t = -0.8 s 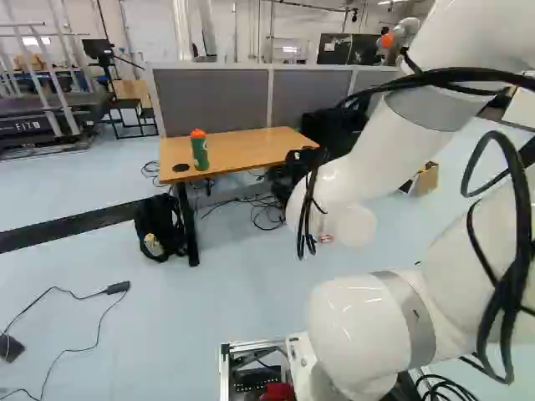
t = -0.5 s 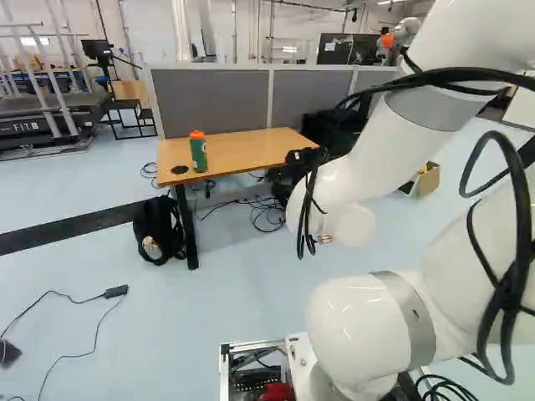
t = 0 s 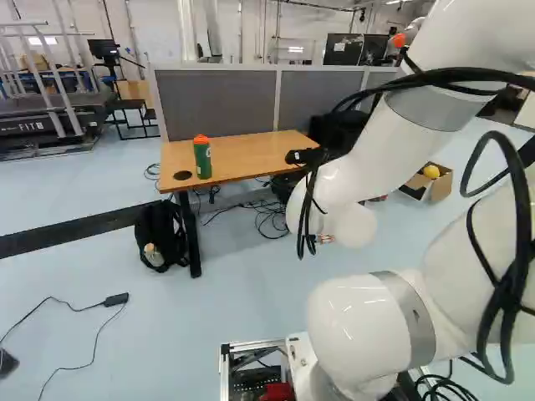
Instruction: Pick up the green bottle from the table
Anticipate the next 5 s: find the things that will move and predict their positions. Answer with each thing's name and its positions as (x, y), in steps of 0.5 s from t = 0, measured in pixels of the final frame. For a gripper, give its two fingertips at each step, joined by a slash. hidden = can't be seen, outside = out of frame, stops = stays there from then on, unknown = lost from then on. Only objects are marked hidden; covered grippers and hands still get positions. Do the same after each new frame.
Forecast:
green bottle with orange cap: (202, 157) (223, 158) (244, 159) (265, 161) (288, 164) (301, 166) hidden hidden hidden hidden hidden
robot's right gripper: (273, 179)/(310, 178) (273, 179)/(310, 178) (273, 179)/(310, 178) (273, 179)/(310, 178) (273, 179)/(310, 178) (273, 177)/(309, 176) (273, 177)/(308, 176) (276, 179)/(310, 181) (282, 177)/(314, 181) (283, 173)/(314, 177) (286, 170)/(316, 175)

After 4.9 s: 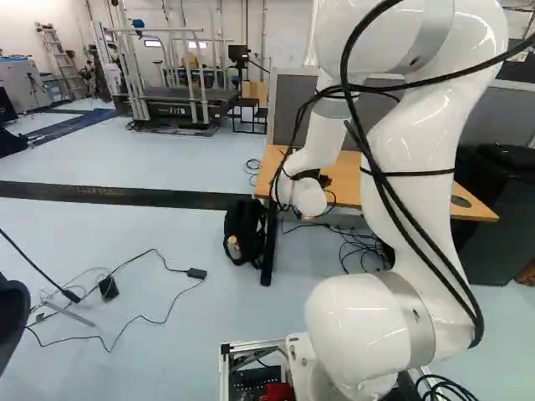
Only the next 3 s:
robot's right gripper: (286, 170)/(316, 175) (293, 171)/(310, 174) (298, 171)/(312, 174) (290, 169)/(305, 169) (284, 166)/(300, 166) stops

